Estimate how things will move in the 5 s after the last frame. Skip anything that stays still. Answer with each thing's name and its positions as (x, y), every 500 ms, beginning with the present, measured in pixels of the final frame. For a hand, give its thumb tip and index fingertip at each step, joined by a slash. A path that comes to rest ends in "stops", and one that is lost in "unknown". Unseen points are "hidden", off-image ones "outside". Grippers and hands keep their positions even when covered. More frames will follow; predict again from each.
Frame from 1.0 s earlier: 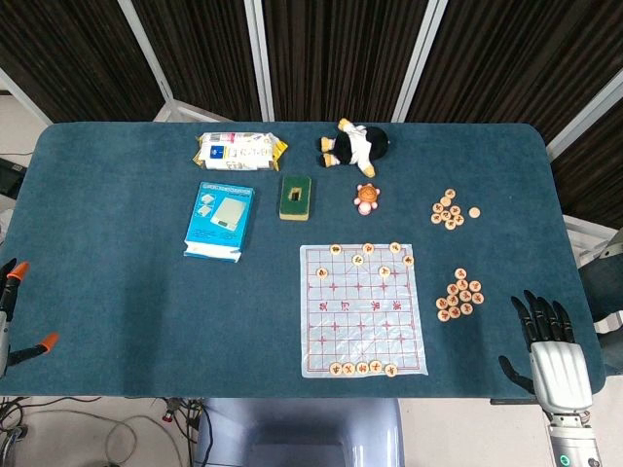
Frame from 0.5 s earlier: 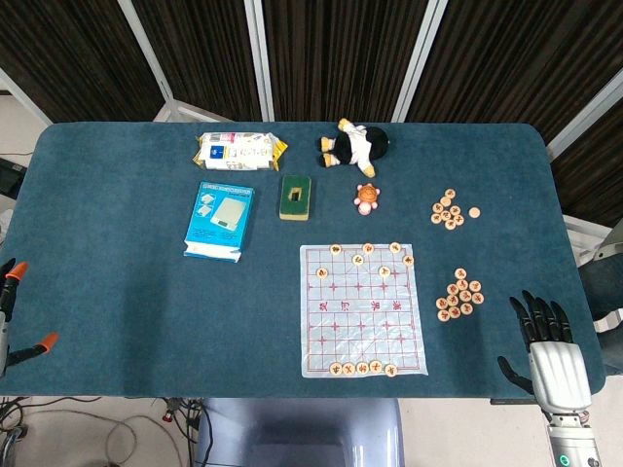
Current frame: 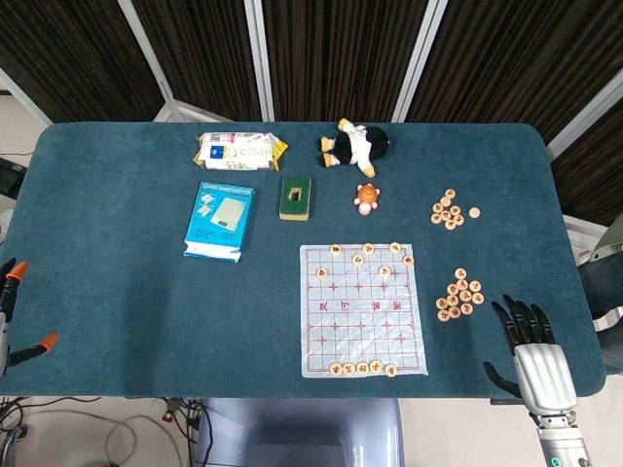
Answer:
right robot hand: (486, 363)/(493, 303) (463, 330)/(465, 267) (434, 296)/(434, 243) (406, 285)/(407, 244) (399, 282)/(400, 249) (391, 281)/(393, 256) (386, 281)/(388, 261) (385, 281)/(387, 264) stops

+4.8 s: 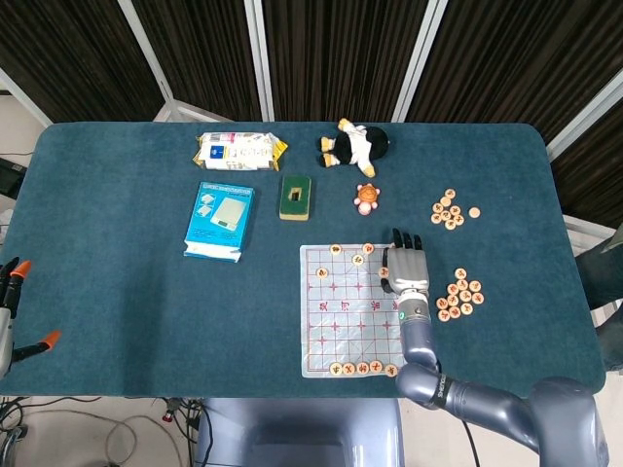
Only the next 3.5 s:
right robot hand: (383, 279)/(385, 266) (380, 280)/(382, 266) (376, 280)/(378, 267) (371, 280)/(373, 268) (370, 281)/(371, 265) (371, 283)/(372, 264) (381, 269)/(382, 234) (454, 306)/(455, 252)

